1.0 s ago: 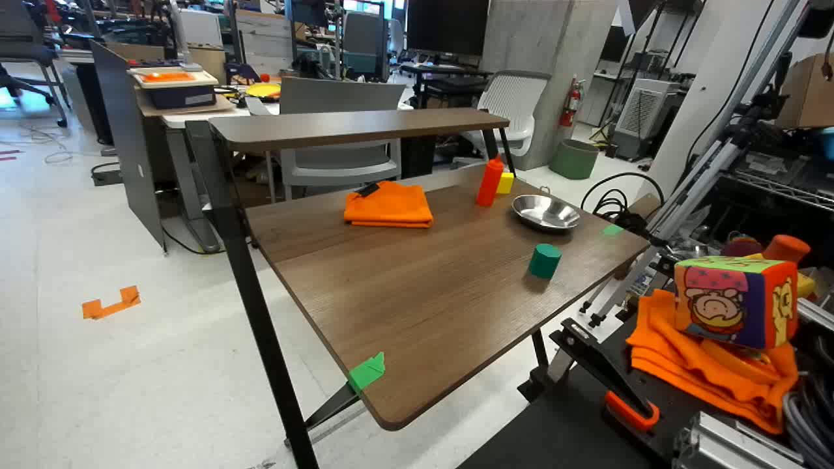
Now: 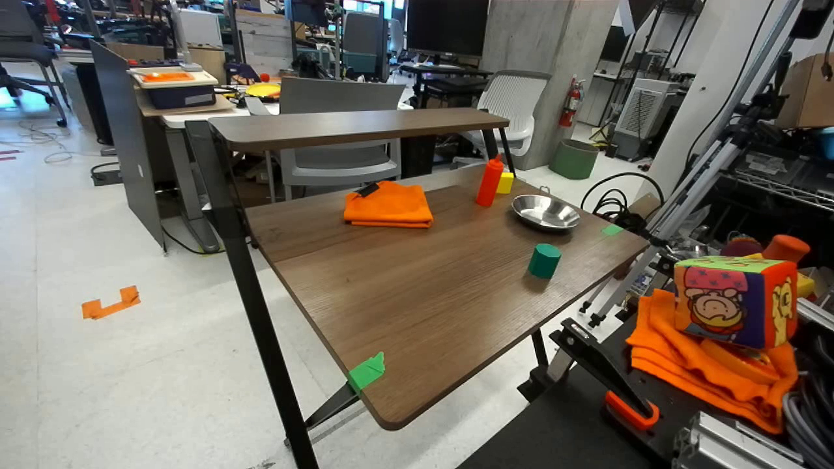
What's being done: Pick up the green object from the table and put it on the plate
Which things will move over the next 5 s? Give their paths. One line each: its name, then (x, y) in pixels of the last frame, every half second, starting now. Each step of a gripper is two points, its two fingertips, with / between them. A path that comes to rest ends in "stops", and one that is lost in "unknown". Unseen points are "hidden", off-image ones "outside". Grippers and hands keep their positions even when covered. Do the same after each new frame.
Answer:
green cylinder: (545, 261) (545, 261) (545, 261) (545, 261) (545, 261) (545, 261) (546, 261) (541, 213) (550, 169) (546, 185) (543, 208)
gripper: outside/(806, 36) (733, 66)/(695, 74) (629, 124)/(588, 124) (602, 178)/(563, 186) (578, 214)/(541, 233) (564, 240)/(528, 263) (552, 258)/(532, 272) (548, 221)/(529, 226) (557, 169)/(538, 169) (553, 191)/(533, 191) (552, 214)/(533, 216)

